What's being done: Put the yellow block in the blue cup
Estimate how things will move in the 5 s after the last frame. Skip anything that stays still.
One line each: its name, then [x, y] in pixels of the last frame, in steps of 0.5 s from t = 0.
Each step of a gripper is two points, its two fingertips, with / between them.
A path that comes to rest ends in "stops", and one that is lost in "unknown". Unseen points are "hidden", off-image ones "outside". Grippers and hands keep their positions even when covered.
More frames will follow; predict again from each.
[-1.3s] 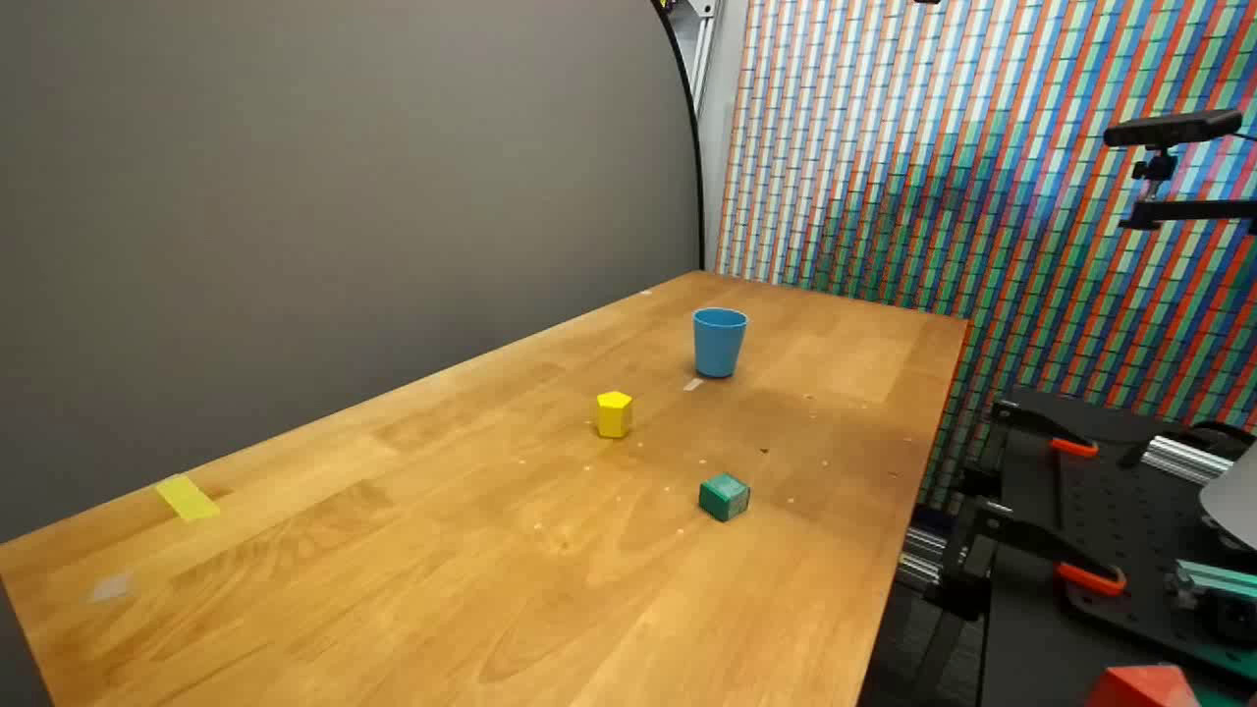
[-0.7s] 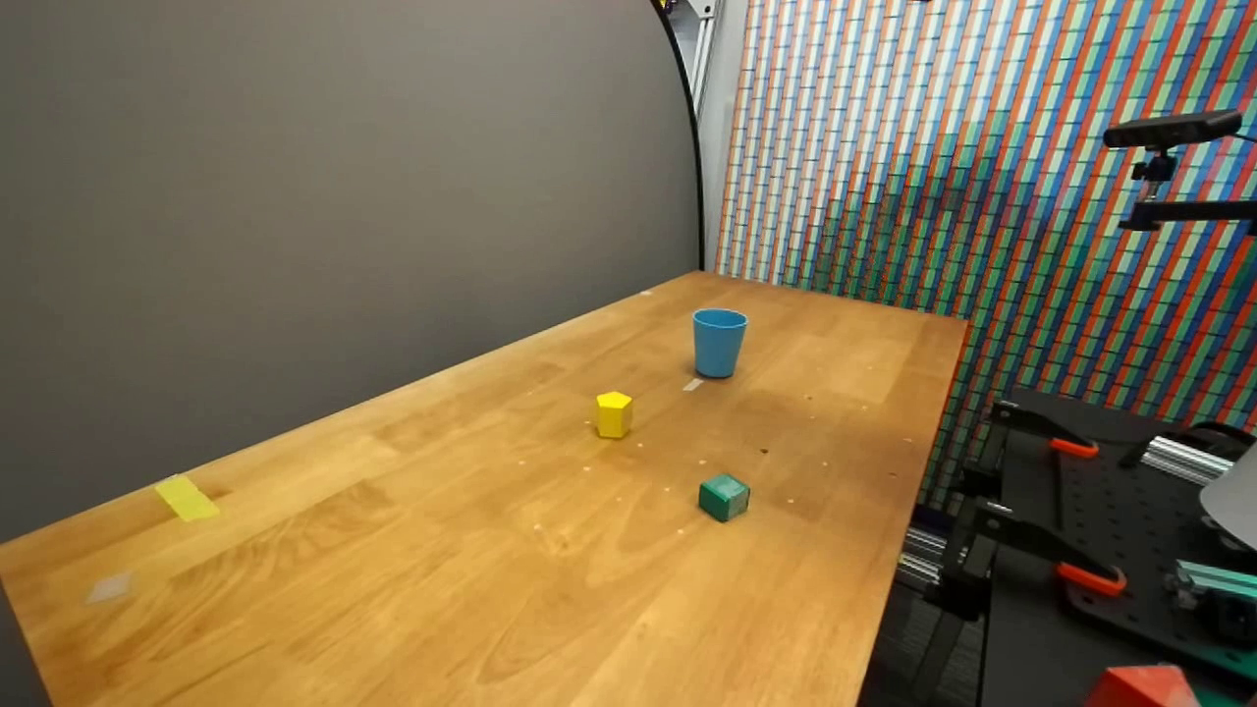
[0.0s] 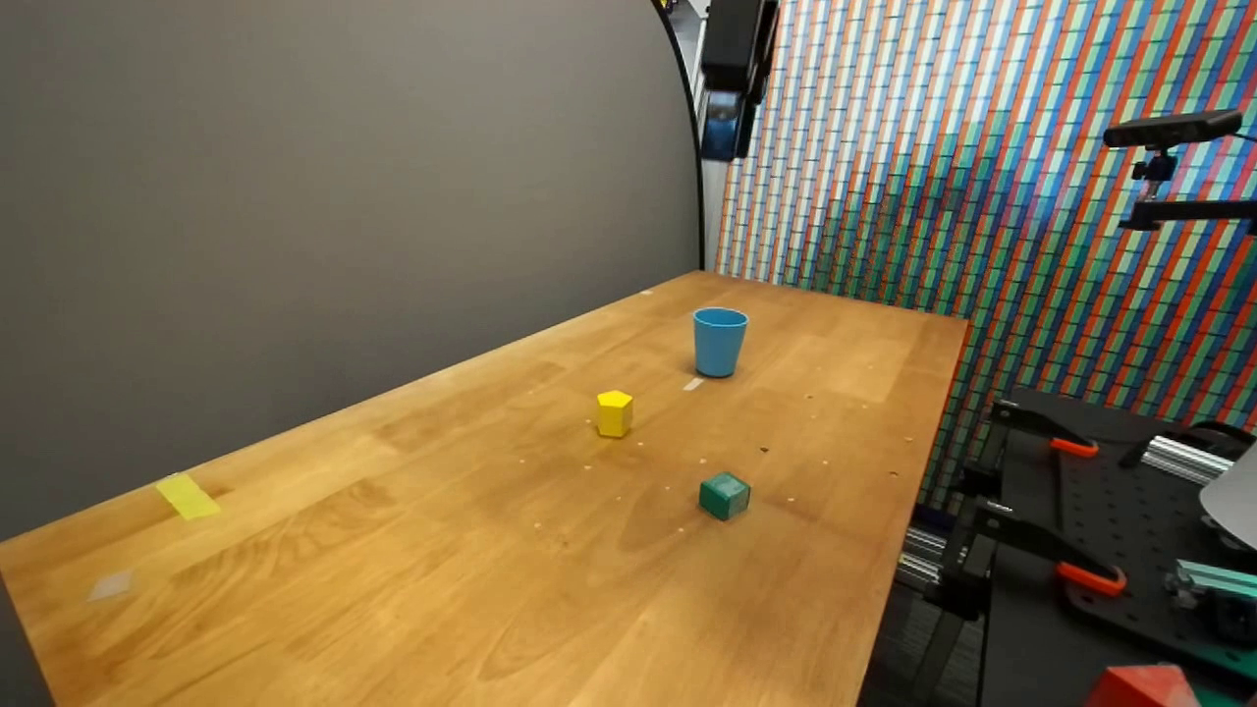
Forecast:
yellow block: [613, 414] [613, 414] [613, 414] [613, 414] [612, 410] [597, 356] [609, 226] [652, 252] [696, 279] [728, 308] [717, 334]
gripper: [733, 154]/[719, 158] [686, 293]/[669, 330] [659, 353]/[635, 391] [637, 383]/[609, 422] [625, 409]/[607, 434] [595, 365]/[577, 382] [625, 211]/[603, 226] [721, 232]/[696, 248] [748, 285]/[724, 301] [742, 303]/[718, 318] [742, 297]/[698, 320]

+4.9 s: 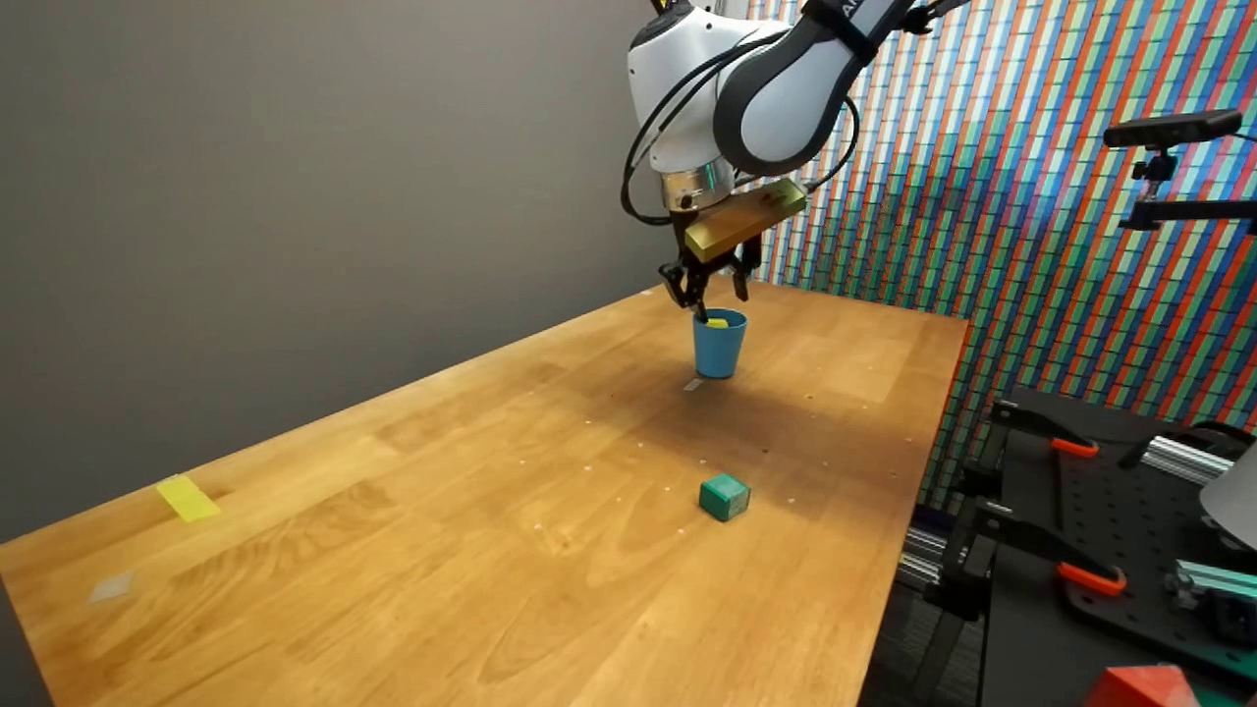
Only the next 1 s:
gripper: [739, 299]/[704, 319] [729, 261]/[670, 278] [705, 133]/[643, 122]

